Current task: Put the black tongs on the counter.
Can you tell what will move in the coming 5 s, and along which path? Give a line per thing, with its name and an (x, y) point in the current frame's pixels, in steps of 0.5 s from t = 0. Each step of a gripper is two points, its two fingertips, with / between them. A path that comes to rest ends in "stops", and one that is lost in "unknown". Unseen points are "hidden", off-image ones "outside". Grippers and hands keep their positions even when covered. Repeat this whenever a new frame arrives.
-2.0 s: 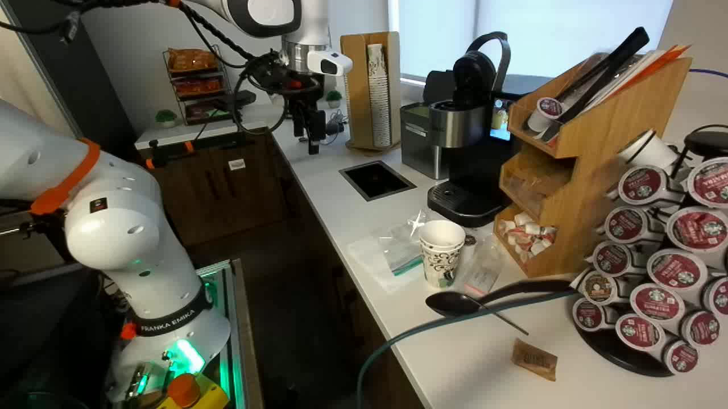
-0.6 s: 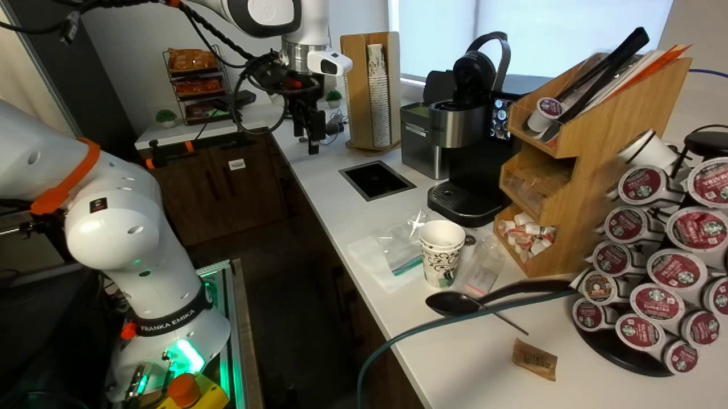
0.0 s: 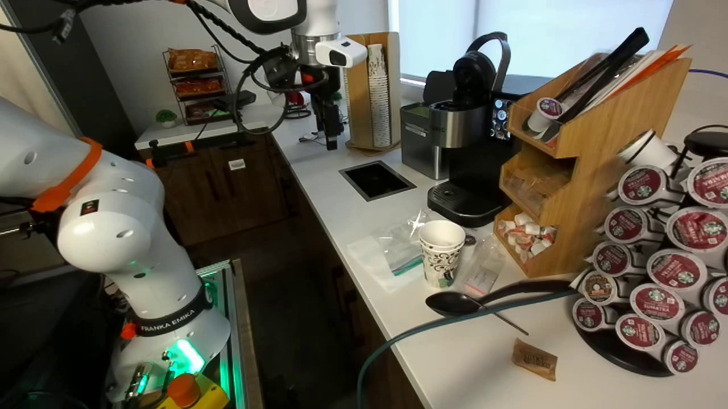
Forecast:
gripper: (332, 150)/(322, 133) (381, 142)/(376, 123) (397, 139)/(394, 121) (441, 109)/(438, 91) (513, 82)/(506, 63) (536, 57)/(523, 42) (566, 37)/(540, 29) (561, 48)/(535, 40) (572, 54)/(545, 47) (576, 62)/(550, 54) (576, 75)/(555, 61)

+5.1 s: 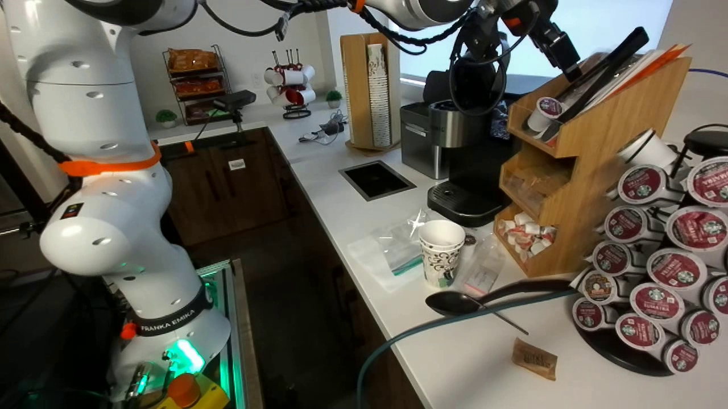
black tongs: (591, 82) (591, 82) (593, 81) (602, 57) (592, 19) (524, 25) (457, 31) (395, 43) (367, 74) (360, 92) (352, 137)
gripper: (578, 78)/(561, 65) (580, 84)/(570, 76) (580, 83)/(579, 81) (597, 53)/(596, 52) outside outside (453, 7)/(452, 6) (393, 38)/(392, 37) (364, 73)/(362, 72) (356, 91)/(355, 90) (349, 136)/(348, 135)

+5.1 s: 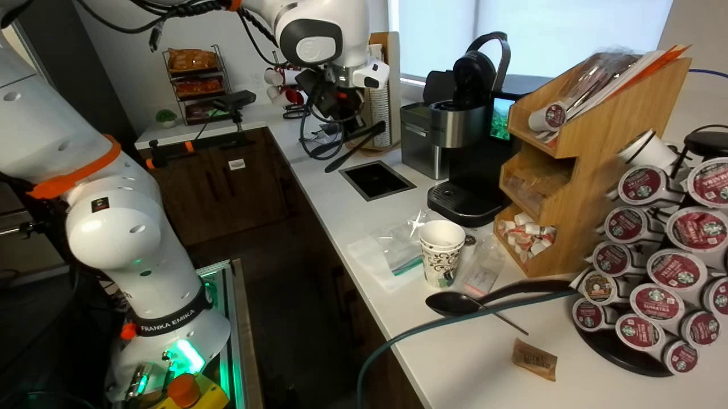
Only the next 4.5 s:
black tongs: (350, 143) (352, 162) (357, 183) (365, 203) (382, 199) (383, 199) (384, 200) (384, 203) (380, 210) (381, 211)
gripper: (350, 141)/(349, 140) (353, 147)/(352, 146) (358, 181)/(358, 180) (367, 198)/(367, 197) (385, 195)/(384, 194) (388, 198)/(388, 197) (386, 196)/(386, 195) (385, 199)/(384, 198) (382, 207)/(381, 203) (384, 201)/(378, 188)

